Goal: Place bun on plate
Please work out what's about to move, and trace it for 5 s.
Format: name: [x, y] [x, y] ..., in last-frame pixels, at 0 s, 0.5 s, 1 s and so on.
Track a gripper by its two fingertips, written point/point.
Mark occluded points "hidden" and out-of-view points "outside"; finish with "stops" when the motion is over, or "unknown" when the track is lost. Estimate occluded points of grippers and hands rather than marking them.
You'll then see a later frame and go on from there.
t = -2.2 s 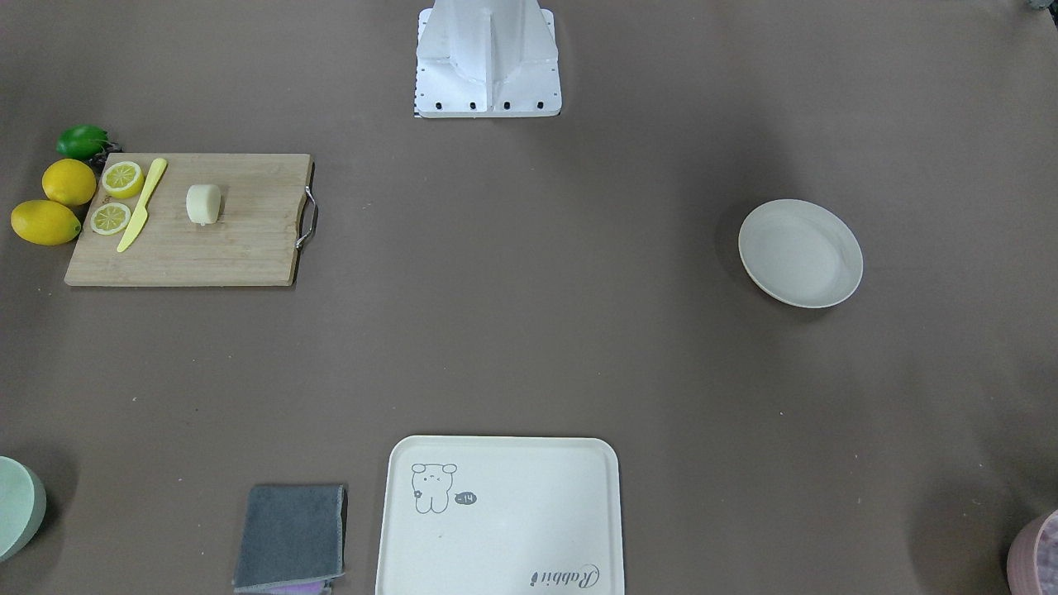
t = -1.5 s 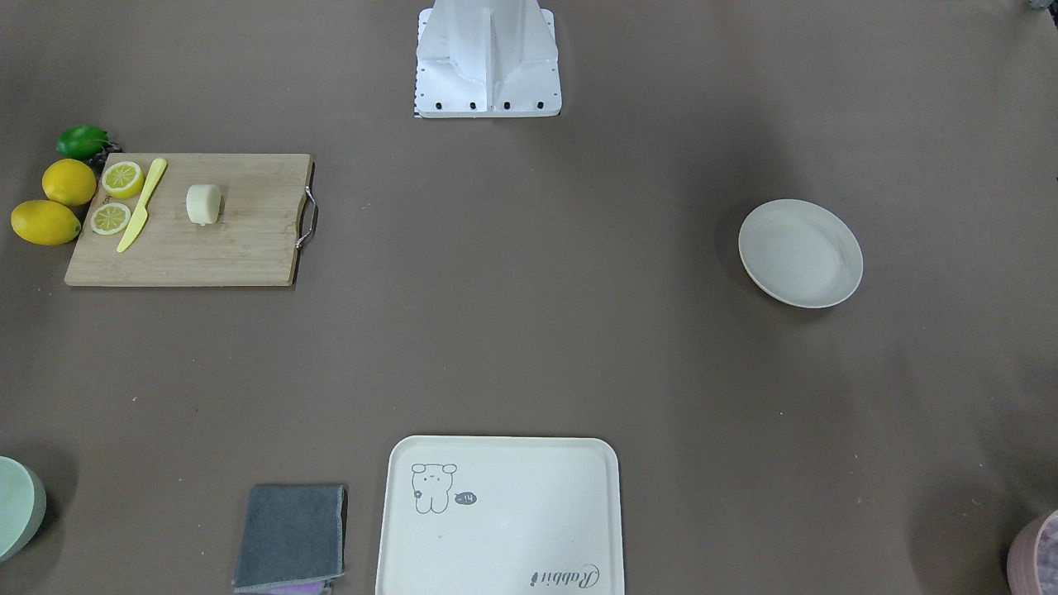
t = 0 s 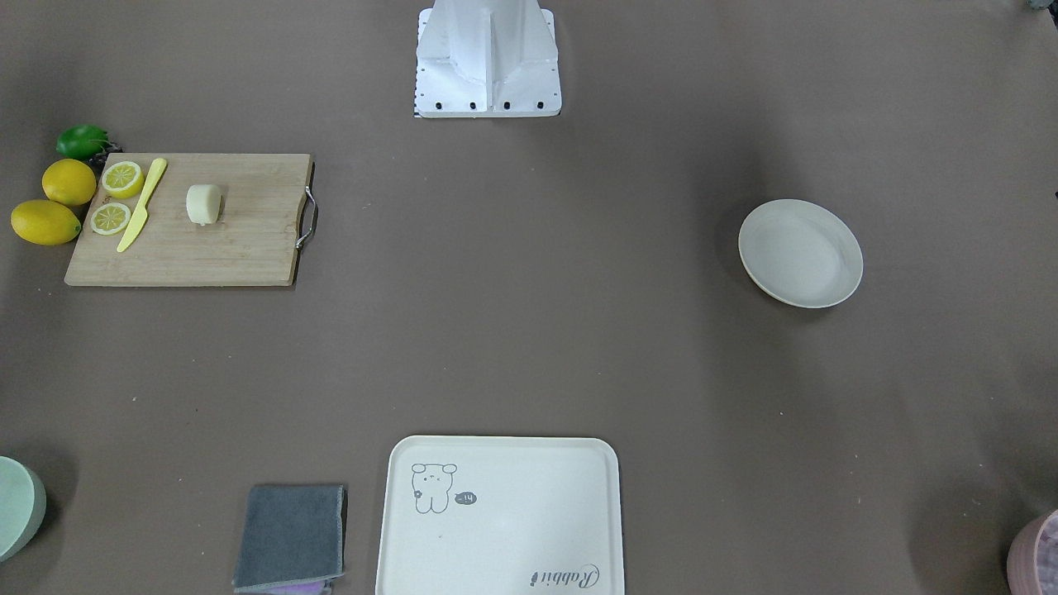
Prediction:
round white plate: [800, 253] [800, 253] [800, 253] [800, 253] [800, 253] [796, 253] [760, 260] [710, 269] [629, 259] [549, 250] [493, 243]
robot's left gripper: outside outside/[1007, 210] [979, 240]/[929, 223] [924, 254]/[879, 241] [881, 256]/[843, 244] [861, 260]/[838, 253] [836, 255]/[835, 254] [766, 275]/[765, 274] [635, 266]/[634, 265] [567, 239]/[565, 239] [566, 235]/[546, 231]
robot's right gripper: outside outside outside [47, 224]/outside [87, 224]/[23, 232] [89, 224]/[25, 232] [90, 224]/[26, 233] [91, 223]/[28, 233] [93, 224]/[29, 233] [93, 224]/[30, 234] [112, 227]/[50, 237]

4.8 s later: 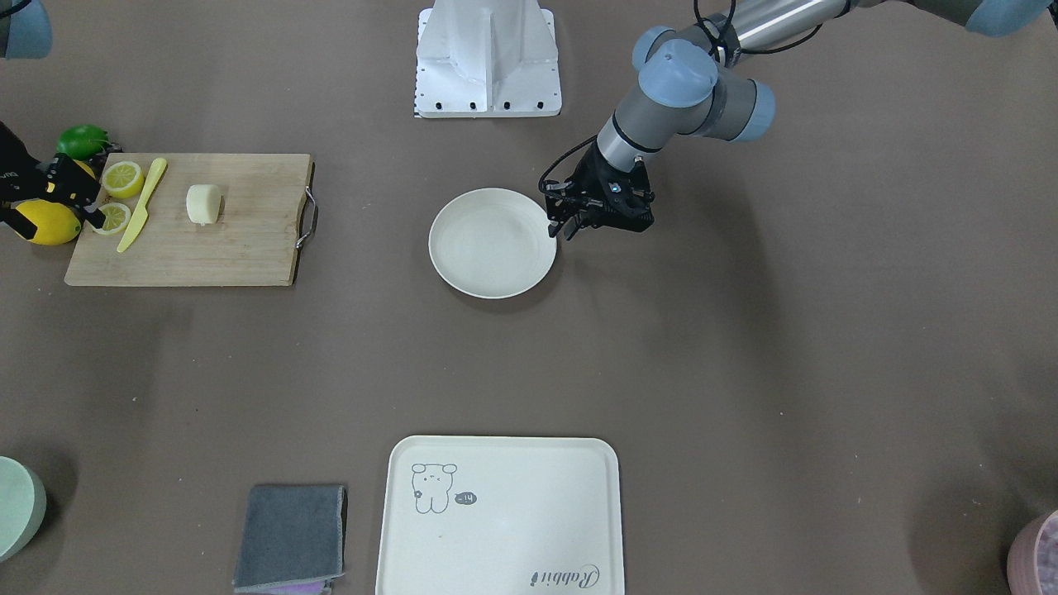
small white bun: [203, 203] [203, 203] [203, 203] [203, 203] [203, 203] [220, 205] [278, 212] [337, 218] [392, 223] [441, 224] [490, 225]
robot's left gripper: [561, 236]/[555, 235] [584, 233]/[537, 222] [607, 245]/[557, 235] [613, 249]/[562, 239] [614, 250]/[563, 240] [616, 251]/[565, 242] [628, 256]/[577, 247] [766, 280]/[715, 272] [1003, 284]/[940, 277] outside outside
robot's right gripper: [100, 225]/[37, 235] [165, 238]/[103, 244] [206, 232]/[146, 231] [210, 210]/[155, 208] [221, 206]/[171, 205] [217, 209]/[185, 208] [216, 213]/[211, 213] [299, 231]/[293, 231] [415, 224]/[409, 224] [485, 229]/[480, 229] [508, 231]/[469, 229]

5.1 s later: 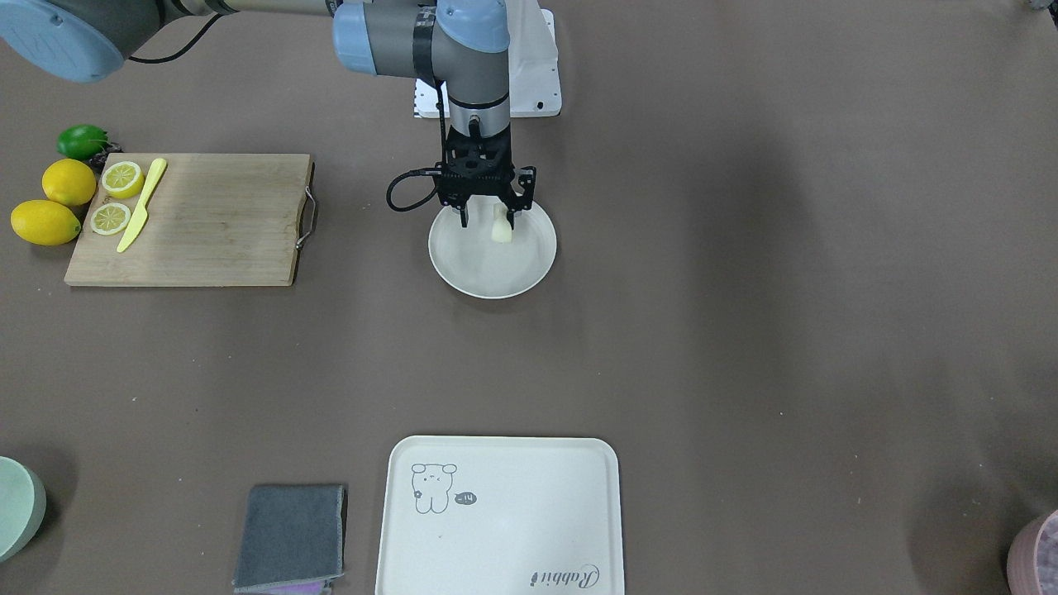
robot's right gripper: [514, 229]/[464, 226] [516, 229]/[459, 227] [459, 254]/[395, 254] [195, 301]/[115, 306] outside outside outside stops

